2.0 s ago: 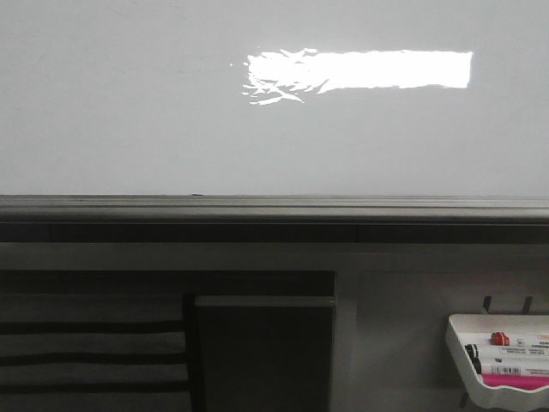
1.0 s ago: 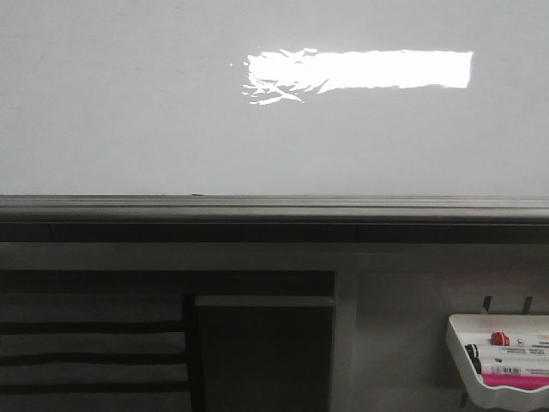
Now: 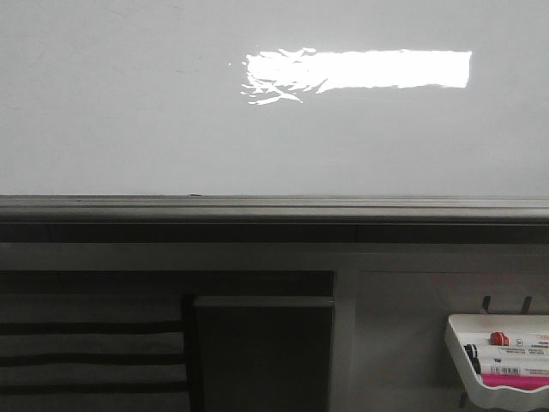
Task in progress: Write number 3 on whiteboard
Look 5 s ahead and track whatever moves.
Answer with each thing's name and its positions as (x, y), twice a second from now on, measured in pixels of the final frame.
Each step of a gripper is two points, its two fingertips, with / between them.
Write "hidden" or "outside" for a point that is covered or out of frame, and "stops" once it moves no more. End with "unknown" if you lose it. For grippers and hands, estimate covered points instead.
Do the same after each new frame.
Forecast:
right gripper: outside outside outside outside outside outside outside outside outside (300, 4)/(287, 0) (267, 16)/(262, 0)

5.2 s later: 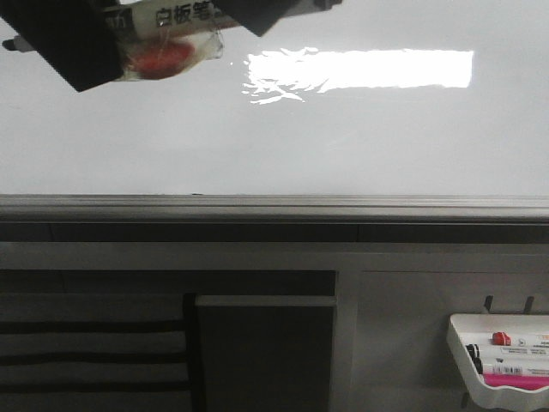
whiteboard marker with taped red magnet: (170, 25) (167, 11) (164, 3) (181, 3) hidden (419, 0) (362, 17) (291, 39) (323, 56) (329, 81) (269, 22)
left gripper: (101, 78)/(113, 27) (103, 59)/(114, 10) (102, 48)/(114, 0) (104, 34)/(117, 0) outside outside outside outside outside outside outside
right gripper: (244, 23)/(244, 0) (239, 19)/(241, 0) (237, 17)/(239, 0) (255, 12)/(257, 0) outside outside outside (304, 42)/(327, 47) (339, 54)/(363, 58) (342, 85)/(367, 88) (299, 28)/(325, 31)

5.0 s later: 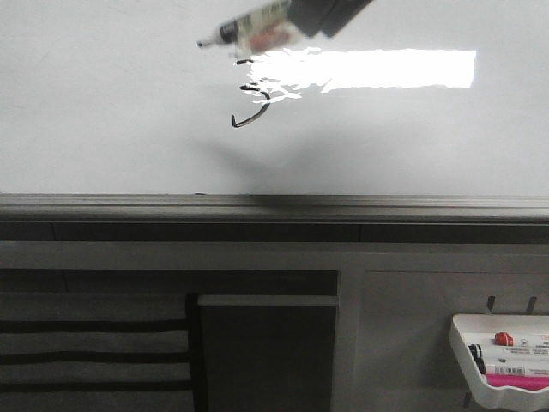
whiteboard marker with taped red magnet: (269, 22) hidden (255, 9) (252, 15) (245, 7) (242, 4) (240, 3) (158, 3) (25, 15) (21, 33) (21, 33)
left gripper: outside outside outside (137, 33)/(146, 2) (148, 32)/(157, 0) (163, 39)/(169, 4) (178, 49)/(182, 9) (116, 46)/(118, 11) (22, 55)/(17, 37) (36, 49)/(23, 77) outside
right gripper: (299, 28)/(325, 31) outside (343, 15)/(339, 0) (330, 21)/(329, 0) (322, 14)/(322, 0) (320, 11)/(320, 0) (319, 10)/(321, 0) outside outside outside outside

